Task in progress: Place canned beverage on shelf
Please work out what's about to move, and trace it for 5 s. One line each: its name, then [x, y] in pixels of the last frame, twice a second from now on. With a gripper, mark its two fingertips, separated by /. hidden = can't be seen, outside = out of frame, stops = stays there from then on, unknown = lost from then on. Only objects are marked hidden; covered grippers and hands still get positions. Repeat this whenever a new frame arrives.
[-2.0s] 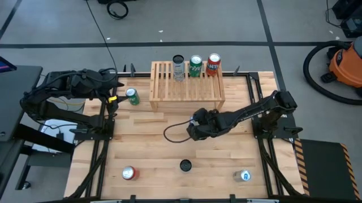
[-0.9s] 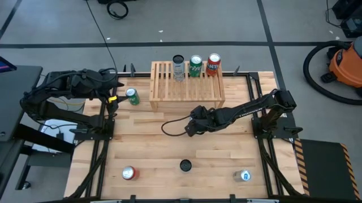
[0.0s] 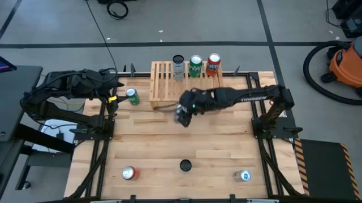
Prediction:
slim blue and silver can: [180, 112] [173, 92] [169, 82] [164, 85] [162, 88] stops
robot's left gripper: [124, 86]/[129, 97] [124, 86]/[129, 97] [128, 83]/[133, 94] [139, 75]/[145, 86] stops
robot's right gripper: [178, 114]/[183, 106] [173, 91]/[177, 83] [170, 83]/[172, 74] [165, 85]/[167, 76] [164, 89]/[165, 81] [161, 89]/[163, 79] [160, 88]/[162, 78] [160, 86]/[162, 76] stops

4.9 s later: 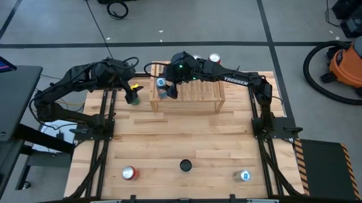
slim blue and silver can: [162, 87] [162, 86] [162, 85] [162, 85] [162, 85] [162, 84] [162, 79] [163, 75] [164, 73] [163, 69] [163, 69]
robot's left gripper: [137, 76]/[143, 87] [139, 80]/[143, 92] [141, 82]/[145, 94] [153, 87]/[155, 99] [161, 91]/[162, 103] [165, 89]/[166, 101] [164, 85]/[167, 95] [165, 80]/[168, 90] [166, 77]/[169, 88] [164, 73]/[168, 84] [166, 73]/[170, 83]
robot's right gripper: [159, 88]/[161, 76] [158, 83]/[161, 71] [158, 83]/[160, 70] [165, 74]/[167, 59] [180, 69]/[183, 54] [184, 72]/[186, 57] stops

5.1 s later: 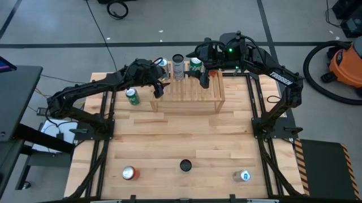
robot's left gripper: [166, 73]/[170, 83] [163, 84]/[165, 95] [158, 94]/[159, 106] [151, 107]/[152, 118] stops
robot's right gripper: [184, 72]/[186, 57] [190, 90]/[190, 75] [192, 120]/[192, 108] [186, 138]/[184, 124] [198, 161]/[194, 143] [209, 183]/[207, 163] [226, 184]/[230, 166] [233, 188]/[243, 174] [242, 185]/[256, 176] [238, 181]/[252, 173] [238, 178]/[252, 171]

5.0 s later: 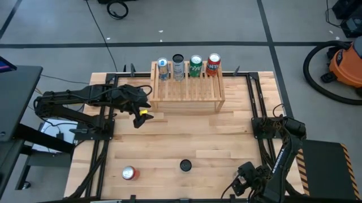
slim blue and silver can: [242, 176] [242, 176] [232, 171] [211, 148] [198, 137] [188, 130] [182, 127] [180, 128] [177, 127] [176, 126] [177, 119]
robot's left gripper: [150, 107]/[153, 117] [152, 106]/[154, 116] [152, 106]/[154, 116] [152, 106]/[154, 117] [158, 109]/[157, 121] [168, 117]/[166, 128] [178, 122]/[174, 132] [181, 123]/[178, 133] [182, 124]/[178, 135] [181, 125]/[178, 133] [180, 122]/[178, 130]
robot's right gripper: [238, 178]/[252, 171] [241, 178]/[250, 173] [233, 176]/[240, 168] [211, 150]/[214, 140] [195, 134]/[195, 124] [187, 127]/[185, 117] [187, 129]/[184, 119] [185, 128]/[182, 119] [182, 128]/[179, 118] [181, 128]/[178, 117] [185, 122]/[181, 109]

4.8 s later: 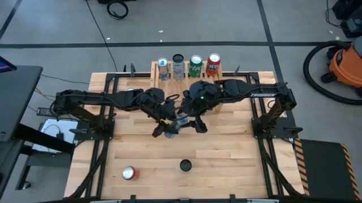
slim blue and silver can: [176, 126] [178, 110] [173, 91] [169, 89] [166, 88] [163, 86] stops
robot's left gripper: [181, 124]/[178, 133] [178, 107]/[179, 116] [171, 88]/[176, 95] [161, 83]/[170, 88] [161, 82]/[169, 86] [160, 82]/[169, 85] [158, 81]/[167, 82] [158, 81]/[168, 83] [160, 79]/[171, 81] [154, 70]/[166, 73] [148, 63]/[161, 68]
robot's right gripper: [182, 128]/[178, 115] [194, 111]/[193, 97] [207, 103]/[208, 88] [211, 98]/[213, 83] [213, 103]/[214, 87] [216, 115]/[215, 98] [219, 121]/[216, 104] [219, 121]/[216, 104] [220, 124]/[216, 107] stops

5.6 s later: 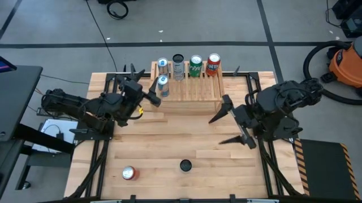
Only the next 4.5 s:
gray can with black lid: [186, 166] [186, 166] [186, 166] [186, 166] [186, 166] [186, 166] [186, 166] [185, 164] [184, 157] [184, 133]
robot's left gripper: [145, 70]/[158, 77] [146, 72]/[158, 80] [143, 74]/[154, 83] [139, 75]/[150, 85] [139, 75]/[150, 86] [139, 77]/[150, 87] [139, 77]/[151, 87] [140, 78]/[150, 88] [140, 78]/[150, 89] [137, 76]/[147, 87]
robot's right gripper: [219, 145]/[209, 125] [208, 170]/[199, 151] [189, 171]/[191, 153] [191, 169]/[199, 152] [182, 170]/[192, 156] [180, 173]/[190, 160] [179, 172]/[189, 159] [181, 171]/[188, 162] [182, 167]/[187, 157] [181, 141]/[185, 130]

